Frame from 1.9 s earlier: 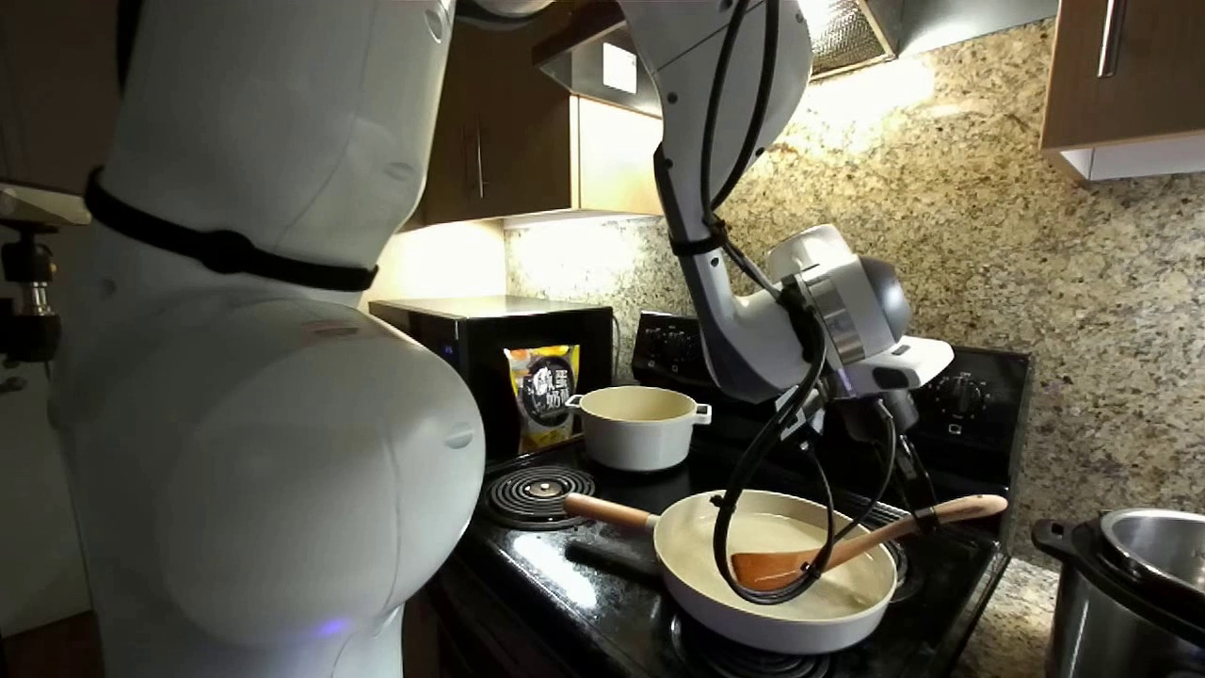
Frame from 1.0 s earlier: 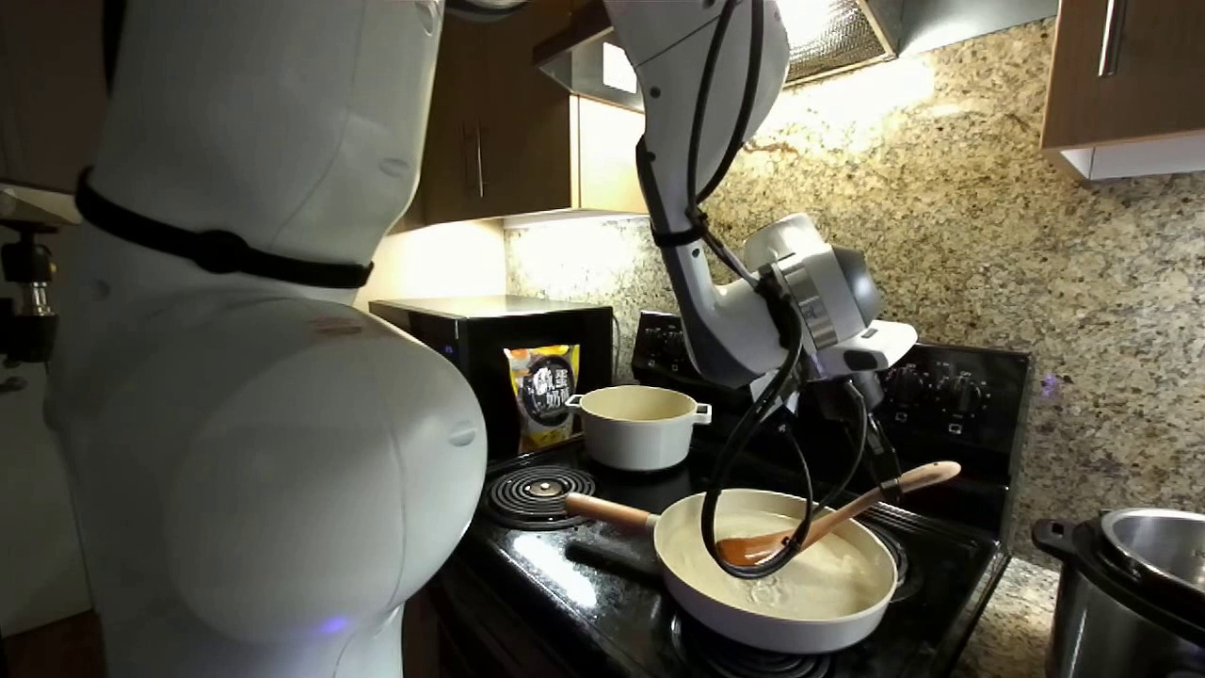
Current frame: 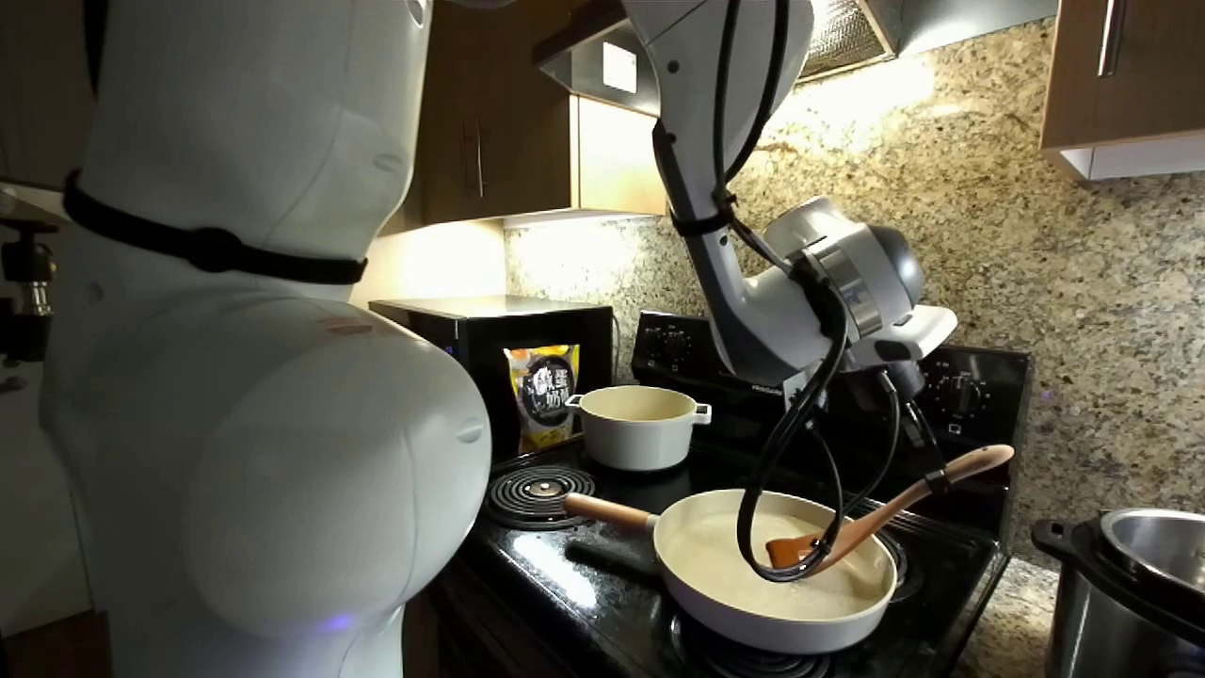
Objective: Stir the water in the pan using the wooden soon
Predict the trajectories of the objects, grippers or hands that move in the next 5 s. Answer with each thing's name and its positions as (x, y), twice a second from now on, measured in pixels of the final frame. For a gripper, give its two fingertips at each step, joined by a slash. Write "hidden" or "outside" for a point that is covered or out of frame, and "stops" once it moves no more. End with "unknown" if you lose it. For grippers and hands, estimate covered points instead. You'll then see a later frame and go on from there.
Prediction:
wooden spoon: (879, 516) (875, 512) (857, 520) (820, 533) (819, 540) (810, 537) (833, 536) (828, 533) (839, 532) (833, 527) (831, 526)
gripper: (944, 491)/(939, 481) (937, 478)/(931, 469) (931, 494)/(923, 484) (881, 508)/(874, 499) (911, 517)/(904, 508) (873, 517)/(866, 508) (936, 510)/(929, 500) (885, 509)/(879, 500) (933, 506)/(925, 497) (888, 505)/(882, 495) (916, 501)/(909, 491)

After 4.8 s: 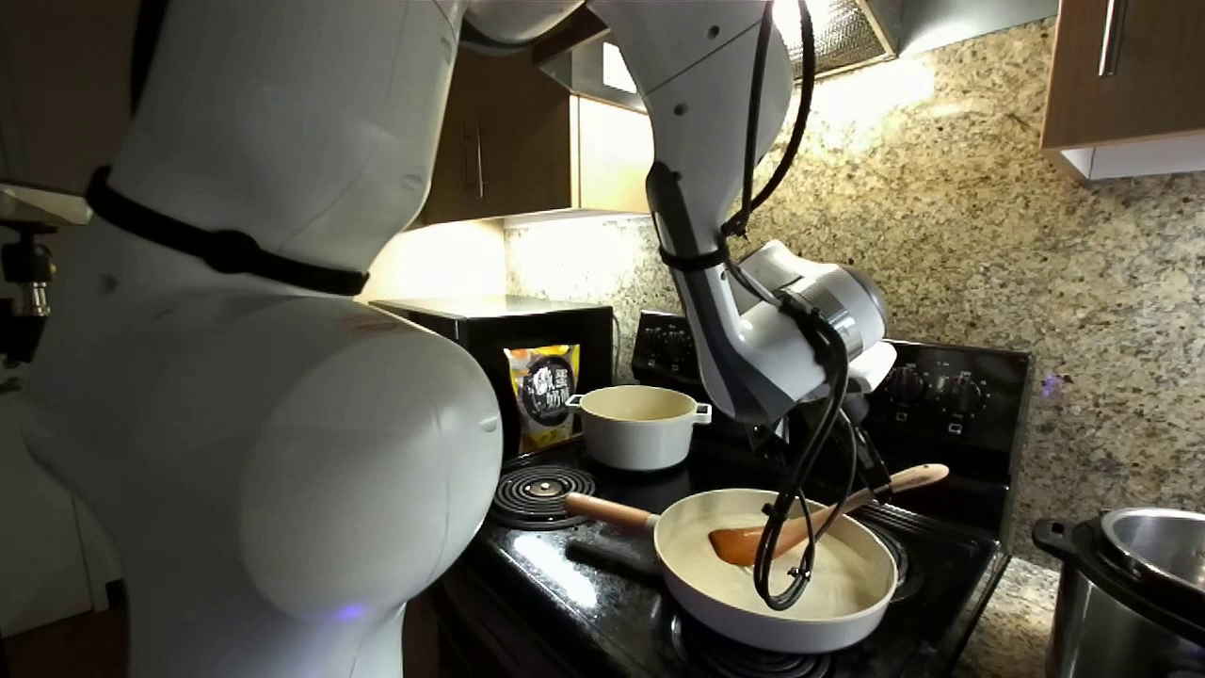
wooden spoon: (817, 522) (851, 533) (849, 539) (856, 541) (867, 543) (842, 544) (832, 549) (830, 556) (827, 562) stops
gripper: (887, 500)/(881, 490) (943, 506)/(935, 495) (918, 517)/(910, 507) (949, 518)/(941, 508) (937, 522)/(929, 512) (904, 523)/(896, 513) (897, 526)/(889, 516) (859, 532)/(853, 522) (904, 550)/(897, 539) (931, 559)/(924, 548) (920, 564)/(913, 552)

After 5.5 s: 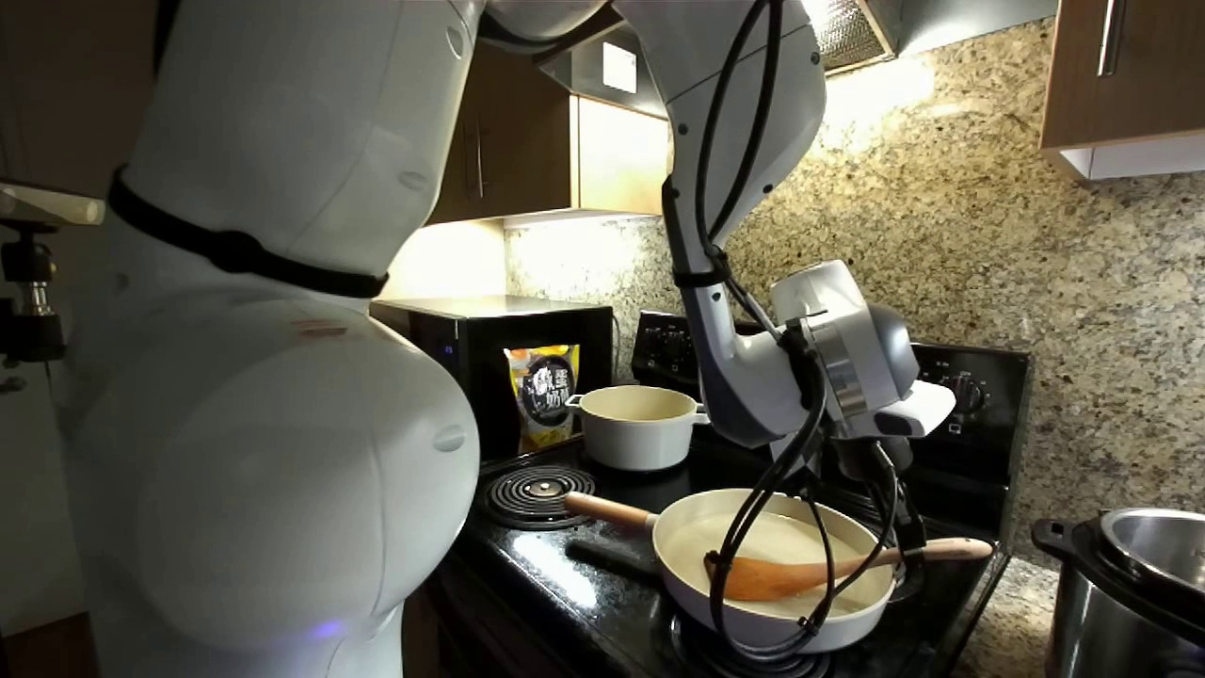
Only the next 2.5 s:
wooden spoon: (834, 569) (825, 568) (778, 561) stops
gripper: (916, 566)/(909, 555) (917, 547)/(905, 530) (914, 541)/(881, 508) (837, 534)/(795, 495) (800, 488)/(747, 460) (862, 432)/(787, 418)

